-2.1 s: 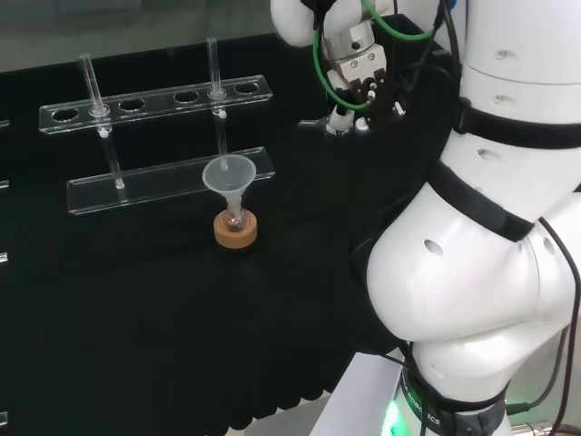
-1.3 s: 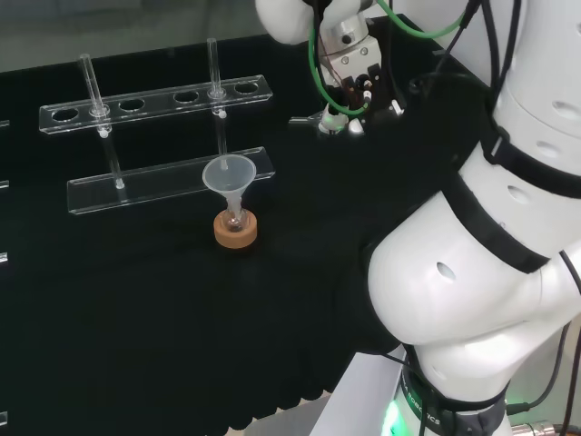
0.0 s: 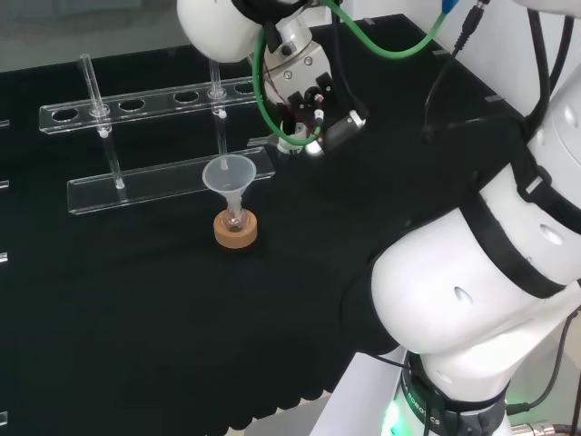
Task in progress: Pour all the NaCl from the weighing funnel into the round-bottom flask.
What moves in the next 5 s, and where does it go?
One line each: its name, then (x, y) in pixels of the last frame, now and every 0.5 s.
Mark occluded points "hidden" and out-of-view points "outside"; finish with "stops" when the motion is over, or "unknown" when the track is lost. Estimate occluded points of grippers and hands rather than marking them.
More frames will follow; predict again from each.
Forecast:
clear glass weighing funnel with NaCl: (281, 142) (271, 147) (264, 151) (259, 151) (256, 153) (253, 154) (250, 150) (247, 124) (246, 133) (246, 142) (245, 151)
robot's hand: (294, 139) (286, 144) (284, 145) (281, 145) (280, 146) (280, 145) (275, 142) (268, 113) (285, 130) (290, 138) (266, 136)

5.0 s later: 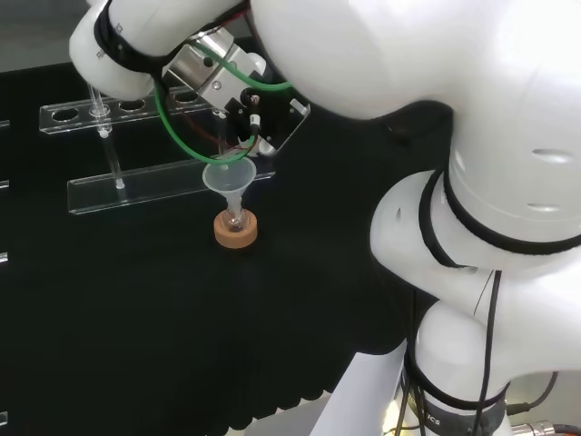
robot's hand: (266, 136) (272, 139) (269, 138) (269, 138) (271, 134) (273, 130) (270, 127) (266, 127) (260, 124) stops

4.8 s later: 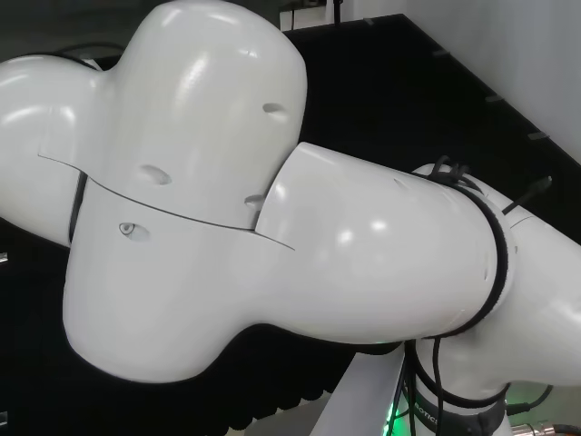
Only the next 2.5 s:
robot's hand: (261, 121) (259, 121) (260, 123) (266, 114) (275, 98) (294, 90)

